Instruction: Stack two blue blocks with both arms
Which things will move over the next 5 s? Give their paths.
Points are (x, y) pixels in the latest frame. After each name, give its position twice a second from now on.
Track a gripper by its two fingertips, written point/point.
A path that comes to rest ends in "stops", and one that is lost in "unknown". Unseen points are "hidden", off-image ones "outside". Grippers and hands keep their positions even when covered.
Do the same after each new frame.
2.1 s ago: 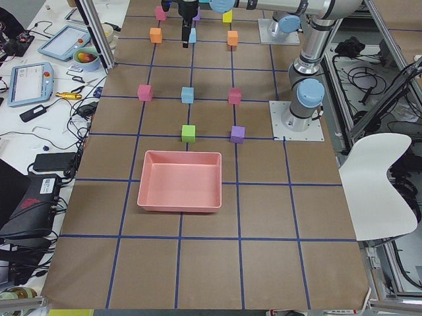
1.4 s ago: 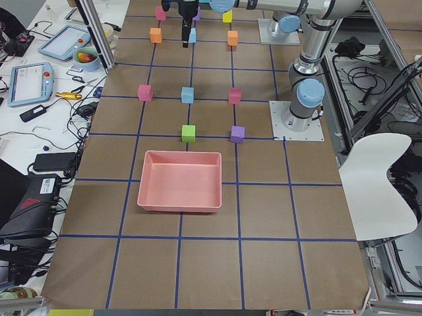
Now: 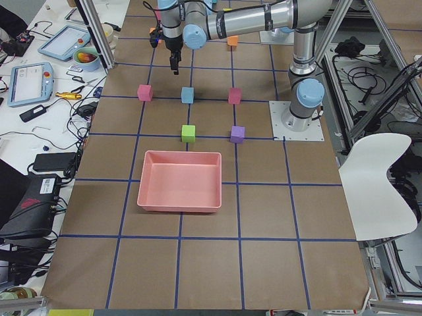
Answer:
light blue block: (187, 95) (187, 95) (187, 95) (187, 95) (187, 95) (187, 95) (187, 95) (187, 95) (187, 94) (191, 86) (195, 76)
light blue block: hidden hidden (191, 36) (191, 36) (191, 36) (191, 36) (195, 38) (206, 45) (216, 52) (218, 57) (220, 62)
left gripper: (177, 74)/(173, 69) (181, 83)/(179, 77) (186, 92)/(185, 84) (188, 96)/(187, 88) (188, 98)/(187, 91) (187, 99)/(187, 92) (186, 99)/(187, 92) (186, 99)/(187, 92) (185, 98)/(186, 91) (190, 89)/(190, 82) (194, 79)/(195, 72)
right gripper: outside outside (189, 30)/(189, 24) (189, 33)/(189, 27) (190, 36)/(189, 30) (189, 37)/(189, 31) (194, 40)/(194, 35) (206, 48)/(206, 42) (216, 55)/(216, 49) (218, 52)/(218, 47) (219, 49)/(219, 43)

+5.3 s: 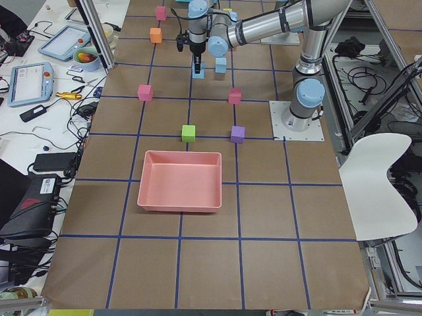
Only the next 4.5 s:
light blue block: (198, 70) (207, 64) (217, 58) (221, 55) stops
left gripper: (197, 74)/(198, 66) (207, 67)/(207, 60) (217, 61)/(217, 54) (221, 58)/(221, 51) (220, 59)/(221, 52) (216, 57)/(218, 50) (212, 54)/(214, 47) (206, 52)/(208, 46) (197, 54)/(198, 48) (193, 52)/(194, 45)

